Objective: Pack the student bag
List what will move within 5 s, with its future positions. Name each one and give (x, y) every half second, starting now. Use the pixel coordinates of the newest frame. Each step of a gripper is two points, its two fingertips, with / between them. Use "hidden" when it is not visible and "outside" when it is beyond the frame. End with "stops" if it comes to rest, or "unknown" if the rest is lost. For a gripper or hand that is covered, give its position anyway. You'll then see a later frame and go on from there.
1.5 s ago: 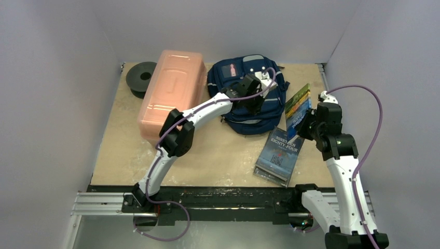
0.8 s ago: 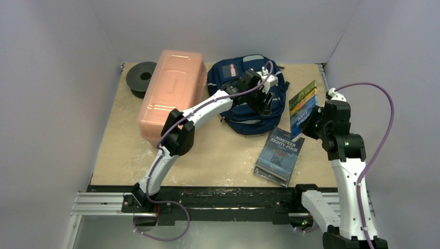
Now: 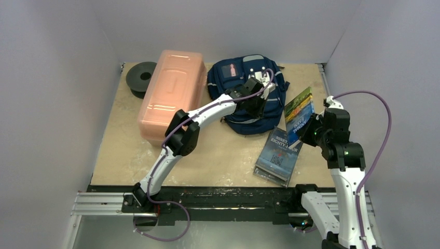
navy blue backpack: (246, 94) (248, 98) (249, 102) (251, 105) (255, 112) (259, 119) (256, 115) (244, 99) (240, 92) stops
robot's left gripper: (263, 116)/(263, 116) (261, 97)/(261, 97) (262, 95)/(262, 95) (268, 96)/(268, 96) (261, 96)/(261, 96) (263, 105)/(263, 105) (260, 95)/(263, 96) (256, 100)/(264, 105) (264, 151)/(271, 155) (259, 155)/(268, 158) (264, 158)/(269, 158)
robot's right gripper: (299, 131)/(300, 131) (276, 136)/(276, 136) (266, 123)/(266, 124) (256, 106)/(256, 107) (251, 112)/(260, 122) (284, 128)/(297, 142) (267, 126)/(275, 139) (273, 98)/(282, 111) (287, 144)/(298, 159) (287, 151)/(295, 163) (288, 152)/(295, 161)

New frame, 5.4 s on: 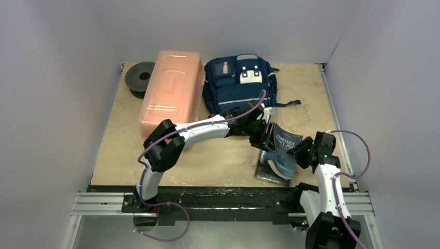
Nineteen Eighty-Four book: (283, 151) (278, 146) (261, 111) (243, 129) (240, 134) (273, 125) (310, 123) (291, 132) (276, 136) (263, 122) (261, 117)
robot's left gripper: (271, 152)/(277, 152) (269, 156)/(273, 156) (250, 120)/(251, 121) (224, 133)/(224, 134) (220, 134)/(220, 136) (224, 88)/(238, 101) (253, 100)/(261, 113) (258, 111)/(260, 115) (257, 98)/(257, 98) (255, 91)/(255, 91) (259, 96)/(259, 96)
robot's right gripper: (288, 152)/(293, 158) (286, 152)/(290, 158) (285, 111)/(299, 116) (256, 109)/(265, 93) (243, 133)/(243, 130) (293, 109)/(295, 110) (322, 117)/(325, 119) (314, 124)/(317, 125) (284, 130)/(286, 132) (276, 121)/(276, 123) (271, 115)/(271, 117)

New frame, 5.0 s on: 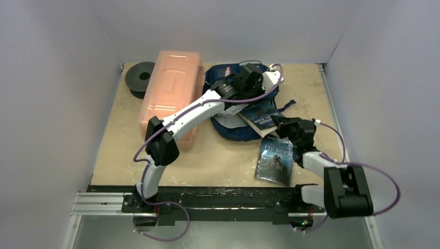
Nineteen Eighty-Four book: (261, 117) (257, 116) (256, 112) (256, 113) (255, 124) (253, 124) (248, 116) hidden (237, 105) hidden hidden
robot's left gripper: (259, 96)/(259, 96) (261, 94)/(261, 94) (263, 95)/(263, 95) (259, 93)/(259, 93) (255, 104)/(255, 104) (255, 105)/(255, 105) (255, 102)/(255, 102) (256, 102)/(256, 102) (251, 96)/(251, 96) (241, 102)/(255, 112) (254, 162)/(269, 169)
robot's right gripper: (273, 117)/(272, 119) (271, 114)/(270, 116) (257, 101)/(257, 104) (261, 104)/(269, 116) (268, 121)/(279, 133) (267, 133)/(273, 144) (266, 131)/(266, 131) (253, 113)/(253, 113) (254, 103)/(257, 110) (287, 115)/(300, 130) (291, 144)/(300, 158)

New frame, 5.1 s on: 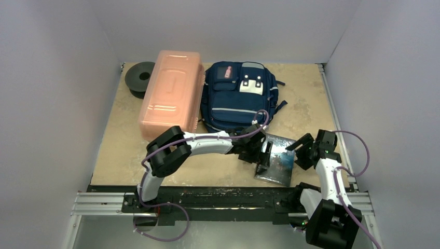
glossy dark teal book: (276, 160) (274, 158) (275, 154) (281, 153) (280, 154) (274, 152) (255, 147) (227, 146) (214, 161) stops
robot's left gripper: (253, 162)/(269, 166) (259, 160)/(273, 160) (261, 155)/(274, 155) (280, 148)/(290, 150) (275, 149)/(289, 151) (265, 147)/(282, 148) (259, 147)/(261, 148) (224, 146)/(224, 149) (215, 160)/(215, 162) (214, 157)/(214, 160) (211, 155)/(211, 158)
robot's right gripper: (288, 148)/(296, 160) (288, 155)/(291, 160) (288, 152)/(289, 155) (286, 153)/(287, 156) (278, 158)/(280, 161) (274, 151)/(276, 152) (276, 135)/(286, 143) (253, 127)/(258, 118) (240, 142)/(238, 133) (241, 139)/(240, 129) (233, 152)/(229, 141)

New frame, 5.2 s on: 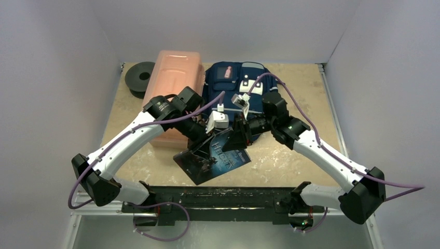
navy blue backpack: (239, 102) (239, 102) (239, 102) (239, 102) (239, 102) (242, 106) (246, 111) (248, 114) stops
glossy dark teal book: (212, 158) (258, 136) (301, 132) (300, 143) (285, 151) (278, 143) (271, 132) (264, 122) (260, 122) (260, 127) hidden
robot's left gripper: (212, 156)/(212, 159) (201, 106)/(214, 118) (239, 120)/(248, 134) (249, 122)/(257, 138) (251, 123)/(251, 123) (247, 99)/(247, 99) (255, 99)/(255, 99) (270, 107)/(270, 107) (271, 102)/(271, 102) (272, 106)/(272, 106) (222, 97)/(234, 101)
robot's right gripper: (223, 150)/(222, 148) (265, 122)/(268, 122) (320, 125)/(323, 127) (308, 136)/(311, 138) (295, 144)/(298, 146) (270, 137)/(271, 140) (273, 120)/(273, 123) (267, 118)/(268, 121) (256, 118)/(265, 130) (264, 125)/(279, 134) (238, 136)/(256, 138)

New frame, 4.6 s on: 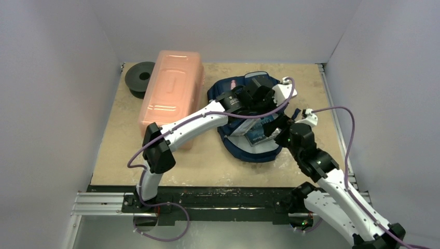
navy blue backpack: (250, 116) (250, 116) (250, 116) (250, 116) (250, 116) (251, 117) (252, 118) (252, 118) (253, 117) (257, 121) (259, 123)
robot's left gripper: (272, 106)/(272, 107) (217, 96)/(230, 99) (168, 106)/(187, 108) (157, 123)/(176, 124) (165, 126)/(182, 127) (205, 129)/(219, 123) (215, 139)/(228, 133) (227, 129)/(227, 129) (223, 124)/(223, 124) (230, 119)/(230, 119) (224, 125)/(238, 121)
robot's right gripper: (265, 125)/(280, 133) (234, 136)/(252, 138) (207, 143)/(220, 155) (217, 141)/(225, 149) (220, 147)/(220, 147) (218, 154)/(218, 154) (226, 149)/(226, 149) (230, 148)/(230, 148) (233, 156)/(233, 156) (244, 157)/(244, 157) (238, 164)/(238, 164)

